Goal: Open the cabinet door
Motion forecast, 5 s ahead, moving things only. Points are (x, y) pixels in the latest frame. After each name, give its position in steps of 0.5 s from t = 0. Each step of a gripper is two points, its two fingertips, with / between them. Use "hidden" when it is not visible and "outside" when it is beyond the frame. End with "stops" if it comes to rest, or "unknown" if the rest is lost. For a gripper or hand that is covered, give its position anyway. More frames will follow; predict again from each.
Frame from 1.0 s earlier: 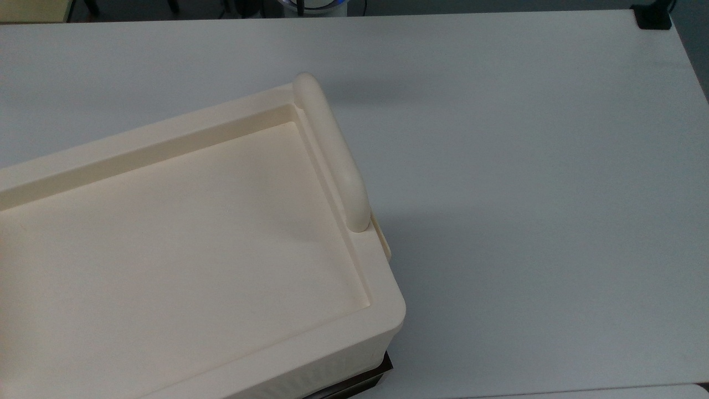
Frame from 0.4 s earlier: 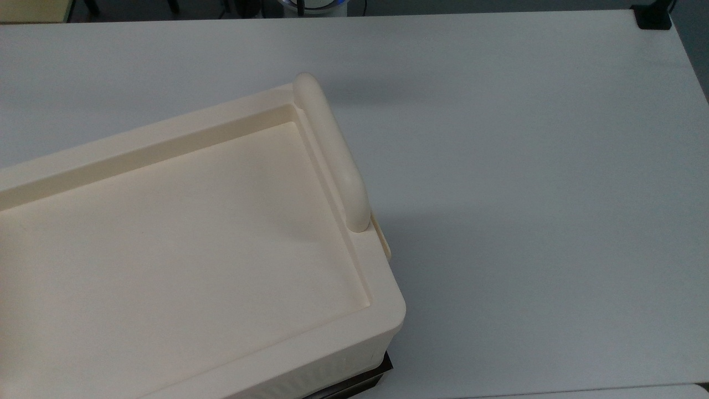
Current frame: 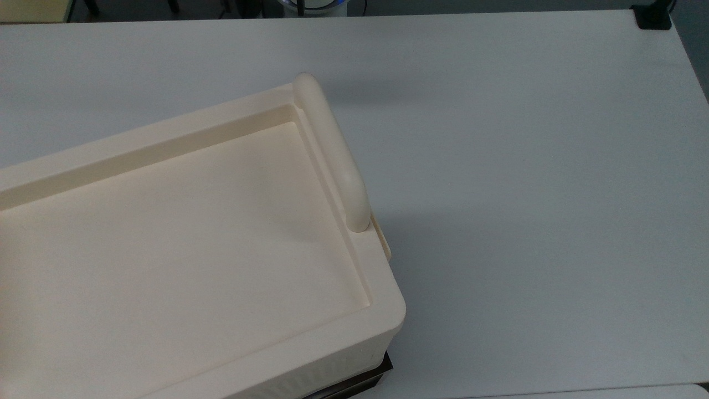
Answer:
gripper: (238, 15)/(304, 19) (239, 17)/(305, 20) (234, 22)/(301, 21) (244, 60)/(286, 59) (227, 113)/(262, 112) (220, 137)/(256, 136) (222, 138)/(259, 136) (242, 146)/(276, 143) (267, 162)/(283, 160) (266, 155)/(281, 154) (249, 122)/(264, 120)

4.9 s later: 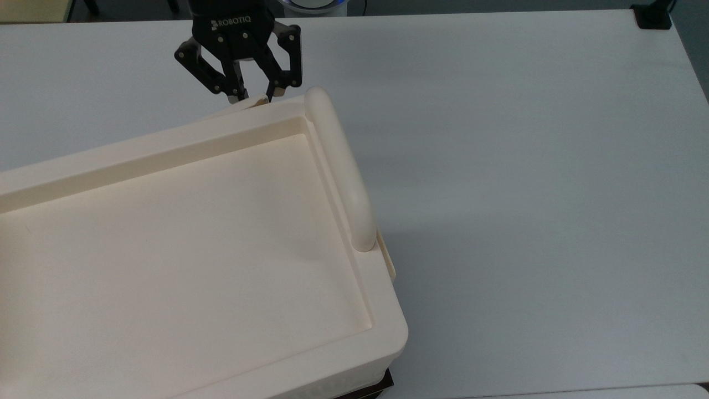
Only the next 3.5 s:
cream cabinet door: (166, 171) (151, 152) (121, 132) (87, 119) (55, 114) (39, 116) stops
gripper: (253, 128)/(268, 126) (221, 96)/(240, 93) (129, 66)/(190, 64) (45, 32)/(104, 35) outside/(62, 8) outside outside (213, 19)/(279, 20)

